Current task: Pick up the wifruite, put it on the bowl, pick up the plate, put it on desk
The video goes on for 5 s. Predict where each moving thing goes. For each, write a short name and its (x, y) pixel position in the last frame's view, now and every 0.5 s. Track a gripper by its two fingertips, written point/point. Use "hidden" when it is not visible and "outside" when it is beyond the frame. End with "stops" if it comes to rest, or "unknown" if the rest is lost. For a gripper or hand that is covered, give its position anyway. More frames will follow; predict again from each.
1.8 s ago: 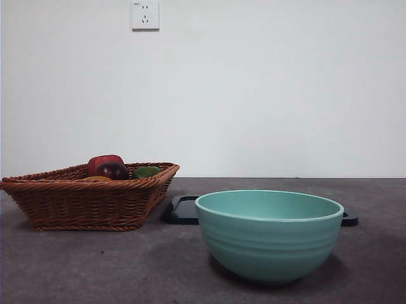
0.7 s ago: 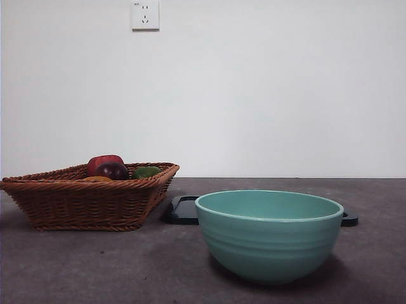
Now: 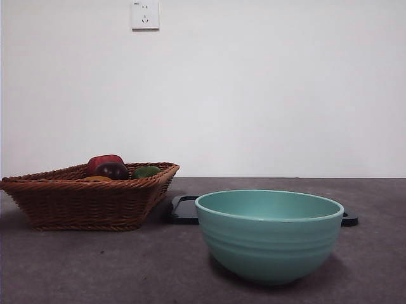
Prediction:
orange fruit: (96, 193) (96, 193) (96, 193) (96, 193) (96, 193) (96, 193) (96, 193) (96, 193) (95, 193) (98, 154) (122, 72)
left gripper: outside outside outside outside outside outside (41, 114)/(107, 92) (58, 173)/(122, 166) (70, 198)/(122, 193) (79, 159)/(122, 159) (98, 76)/(154, 80)

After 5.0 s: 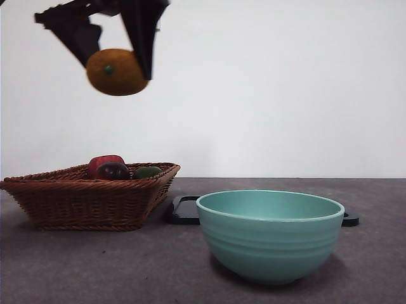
orange fruit: (117, 72) (224, 72) (257, 179) (272, 230) (273, 237) stops
left gripper: (94, 75)/(149, 80) (200, 89)/(265, 79) (229, 194)/(296, 191) (236, 237)/(319, 235) (214, 141)/(300, 126) outside outside outside outside outside outside

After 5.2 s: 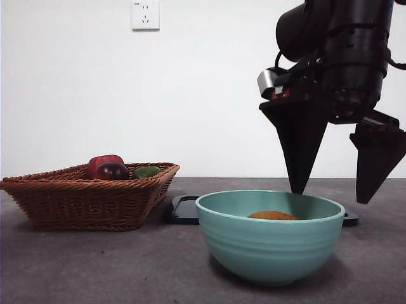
orange fruit: (273, 237) (276, 236) (275, 236) hidden (254, 192) hidden hidden hidden hidden hidden hidden
teal bowl: (270, 236) (273, 236) (272, 233) (260, 170) (252, 185) (252, 192) stops
right gripper: (297, 194)/(362, 203) (314, 225)/(342, 227) (308, 222)/(316, 221) (292, 160)/(298, 160) (282, 177)/(286, 177) (263, 121)/(304, 126) outside outside outside outside outside

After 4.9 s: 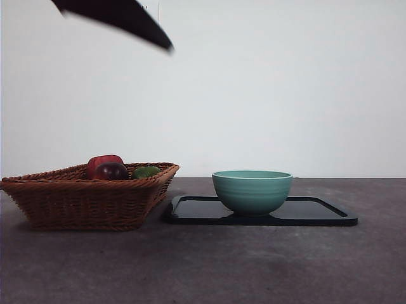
orange fruit: hidden hidden hidden hidden hidden hidden (248, 163) (240, 102) (216, 58) (109, 59) (86, 111)
left gripper: (172, 51)/(266, 0) (196, 122)/(283, 97) (221, 141)/(290, 130) (230, 167)/(290, 164) (236, 187)/(279, 186) (239, 194)/(271, 192) (235, 165)/(268, 163) (225, 103)/(263, 100) (198, 58)/(241, 56) (92, 54)/(137, 65) (73, 112)/(112, 112)

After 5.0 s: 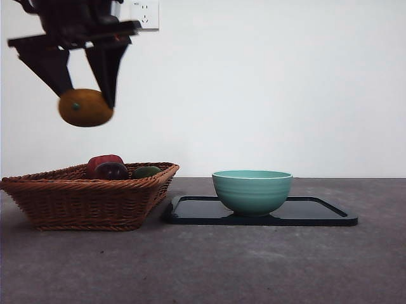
orange fruit: (86, 108) (104, 168) (110, 192) stops
left gripper: (72, 109)/(112, 109) (90, 168)/(127, 168) (93, 181)/(132, 179) (82, 130)/(140, 125) outside outside outside outside outside outside outside
right gripper: outside outside outside outside outside outside outside outside (281, 112)/(351, 133) (255, 159)/(307, 169) (272, 180)/(293, 184)

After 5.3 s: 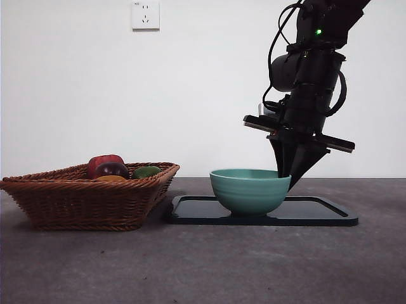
teal bowl: (250, 191) (265, 149) (246, 167) (253, 239) stops
right gripper: (282, 191)/(286, 192) (300, 144)/(305, 145) (288, 158)/(295, 158) (294, 228)/(305, 226) (280, 205)/(344, 210) (301, 106)/(374, 128) outside outside outside outside outside

